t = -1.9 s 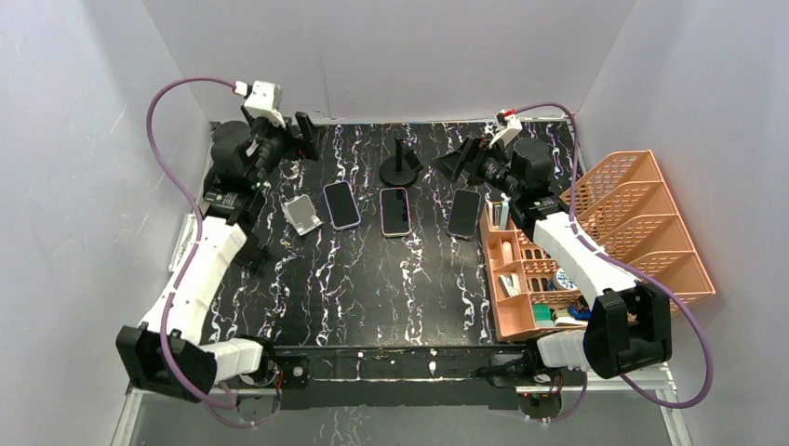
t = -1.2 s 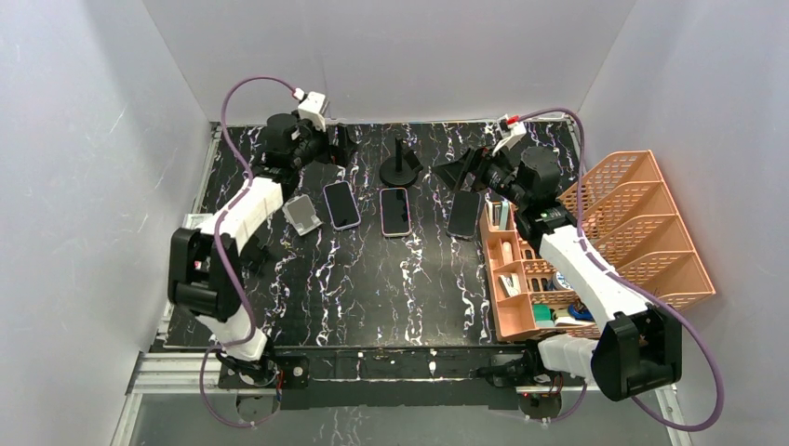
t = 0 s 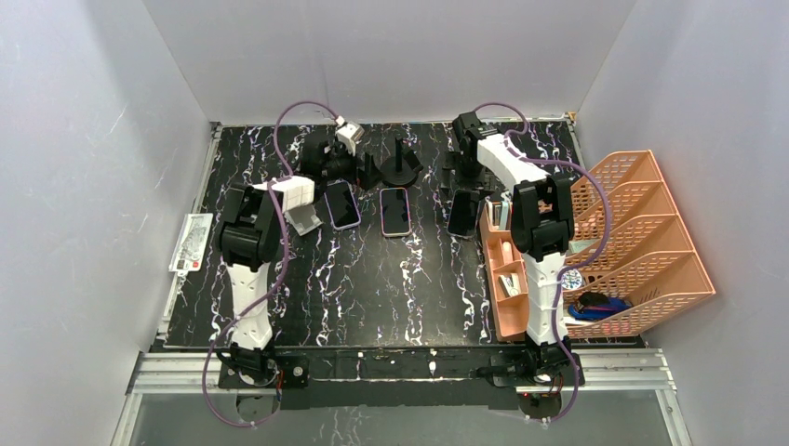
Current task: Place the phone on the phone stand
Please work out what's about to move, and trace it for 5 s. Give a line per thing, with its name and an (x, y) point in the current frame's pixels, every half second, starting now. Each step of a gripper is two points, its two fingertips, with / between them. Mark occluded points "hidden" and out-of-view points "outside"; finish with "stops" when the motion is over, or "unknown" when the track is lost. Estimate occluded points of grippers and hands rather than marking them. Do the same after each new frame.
robot's left gripper: (366, 164)/(386, 177) (369, 167)/(388, 177) (368, 166)/(388, 176) (368, 168)/(388, 178) (368, 168)/(387, 179) (367, 170)/(387, 181) (364, 173)/(385, 183) (367, 164)/(387, 175) (386, 182)/(405, 194) (415, 204)/(436, 219) (430, 216)/(451, 229)

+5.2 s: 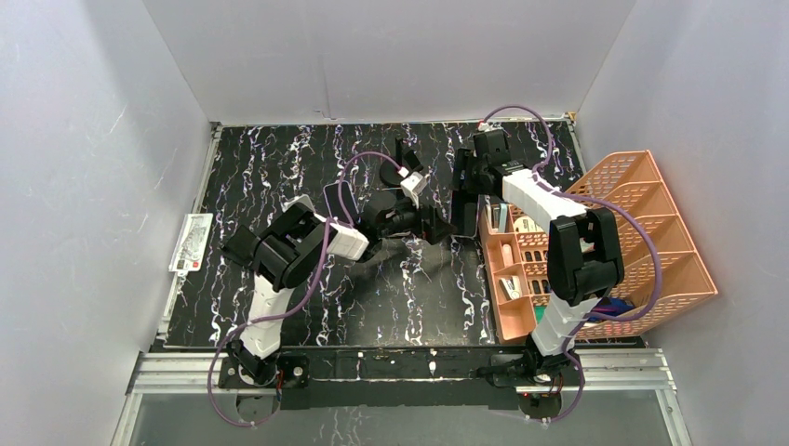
purple-backed phone: (465, 211) (458, 209) (451, 207) (443, 205) (429, 202) (421, 222) (427, 221) (428, 220) (432, 217) (435, 214) (436, 213)
robot's left gripper: (439, 215)/(458, 229) (443, 223)/(459, 237) (447, 217)/(462, 230) (451, 221)/(452, 222) (432, 223)/(434, 224) (421, 227)/(423, 229) (417, 222)/(419, 223) (417, 221)/(419, 223) (419, 221)/(422, 223) stops
robot's right gripper: (454, 186)/(479, 190) (452, 188)/(478, 192) (443, 184)/(468, 188) (437, 183)/(462, 185) (440, 177)/(468, 178) (435, 155)/(460, 166) (435, 184)/(465, 199) (440, 193)/(456, 208) (433, 175)/(452, 189) (430, 198)/(450, 209) (435, 200)/(450, 208)

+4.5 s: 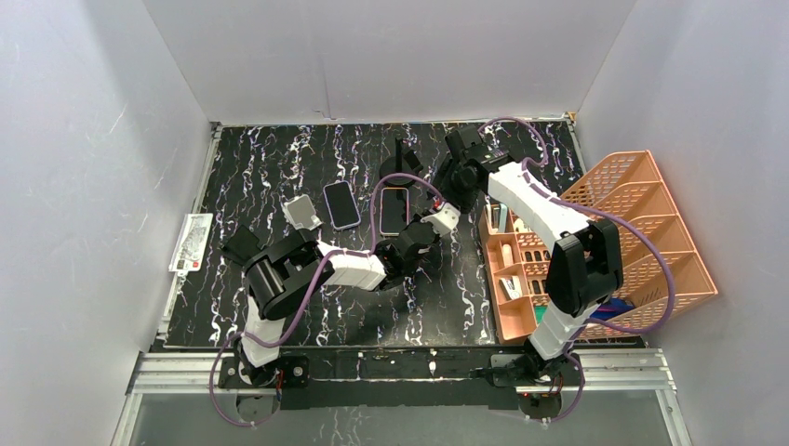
purple-backed phone: (435, 214) (436, 213) (437, 211) (427, 181) (428, 160) (449, 172) (451, 198) (451, 202) (452, 199) (460, 211) (466, 237)
black round-base phone stand: (401, 165) (401, 165) (401, 165) (401, 165) (401, 165) (401, 165) (401, 165) (407, 167) (404, 164) (424, 179) (413, 242)
robot's left gripper: (423, 218)/(425, 220) (423, 219)/(425, 221) (415, 217)/(426, 226) (382, 171)/(410, 191) (355, 139)/(380, 157) (372, 140)/(391, 160) (388, 144)/(404, 164) (411, 163)/(413, 165) (405, 159)/(408, 162) (420, 161)/(424, 165) (410, 228)/(414, 232)
robot's right gripper: (430, 198)/(450, 210) (436, 200)/(450, 208) (436, 204)/(437, 205) (432, 163)/(433, 164) (453, 158)/(455, 159) (456, 150)/(458, 151) (457, 189)/(458, 190) (457, 188)/(459, 189) (458, 186)/(459, 187) (467, 197)/(468, 198) (471, 222)/(472, 222)

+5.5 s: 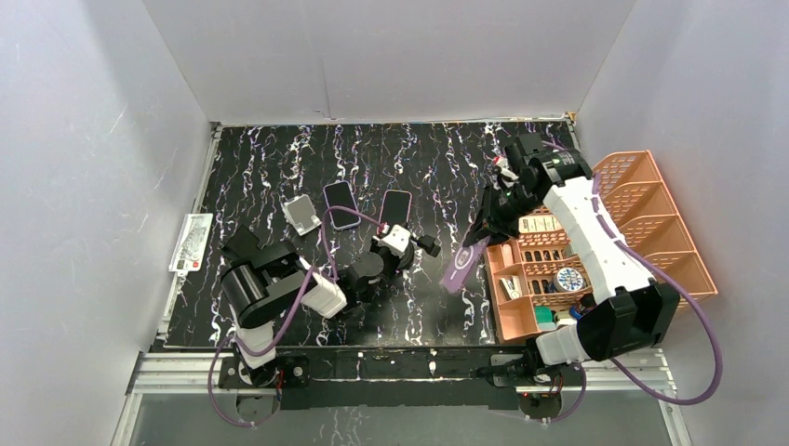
purple-backed phone: (465, 261) (460, 264) (453, 266) (452, 267) (451, 269) (450, 271) (454, 269) (454, 265) stops
black round-base phone stand: (408, 250) (415, 267) (417, 267) (418, 267) (417, 270) (418, 272) (423, 271) stops
robot's left gripper: (398, 237)/(402, 239) (408, 253)/(412, 256) (410, 254)/(415, 257) (411, 255)/(416, 257) (410, 258)/(415, 261) (412, 262)/(416, 265) (418, 262)/(422, 265) stops
robot's right gripper: (466, 247)/(468, 248) (462, 248)/(463, 248) (453, 249)/(455, 250) (454, 254)/(456, 254) stops

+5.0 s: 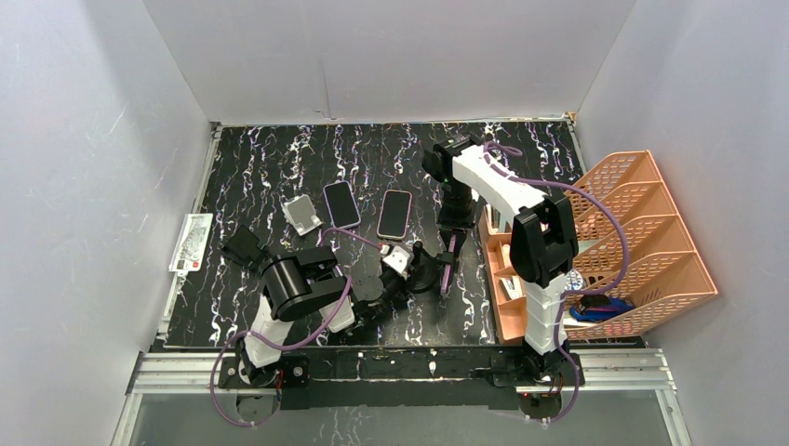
purple-backed phone: (449, 262) (451, 262) (454, 261) (457, 260) (466, 262) (472, 261) (470, 262) (469, 263) (473, 253) (478, 216) (482, 187)
black round-base phone stand: (427, 269) (428, 269) (431, 269) (433, 270) (438, 270) (443, 270) (444, 269) (444, 268) (446, 258) (451, 226) (457, 200)
robot's left gripper: (421, 261)/(426, 265) (421, 261)/(426, 265) (421, 261)/(425, 264) (427, 263)/(431, 267) (438, 262)/(442, 266) (440, 260)/(445, 263) (442, 259)/(446, 263) (442, 259)/(447, 262) (442, 249)/(446, 252) (444, 215)/(449, 218) (450, 188)/(455, 191)
robot's right gripper: (452, 255)/(454, 256) (449, 254)/(453, 255) (436, 245)/(450, 248) (450, 231)/(469, 234) (455, 257)/(484, 260) (450, 275)/(479, 276) (441, 277)/(468, 280) (437, 277)/(463, 282) (460, 168)/(495, 162) (464, 162)/(501, 157) (456, 165)/(492, 158)

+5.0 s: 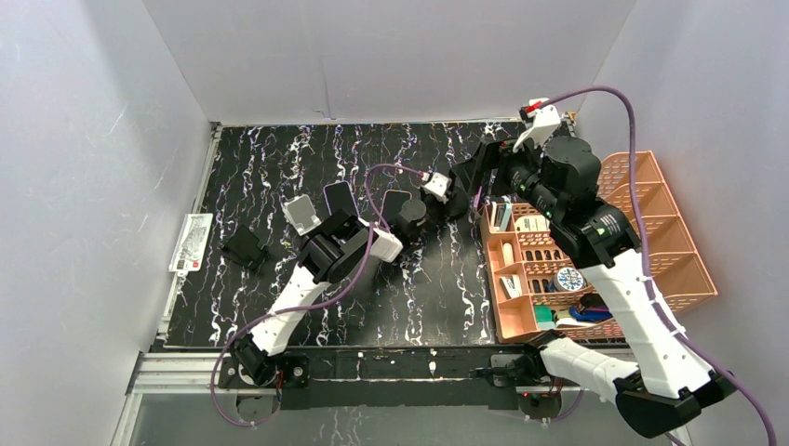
purple-backed phone: (482, 185) (465, 159) (461, 153) (461, 153) hidden hidden (461, 153) stops
black round-base phone stand: (457, 198) (439, 175) (434, 169) stops
robot's left gripper: (450, 188)/(455, 190) (434, 164)/(438, 166) (437, 165)/(439, 169) (421, 168)/(430, 178) (379, 169)/(402, 184) (316, 135)/(351, 140) (291, 148)/(327, 147) (297, 148)/(333, 147) (302, 145)/(339, 147) stops
robot's right gripper: (455, 165)/(491, 158) (443, 167)/(477, 160) (439, 170)/(472, 162) (435, 172)/(467, 164) (427, 185)/(457, 176) (396, 193)/(426, 190) (371, 183)/(402, 186) (379, 196)/(409, 199) (387, 196)/(416, 199) stops

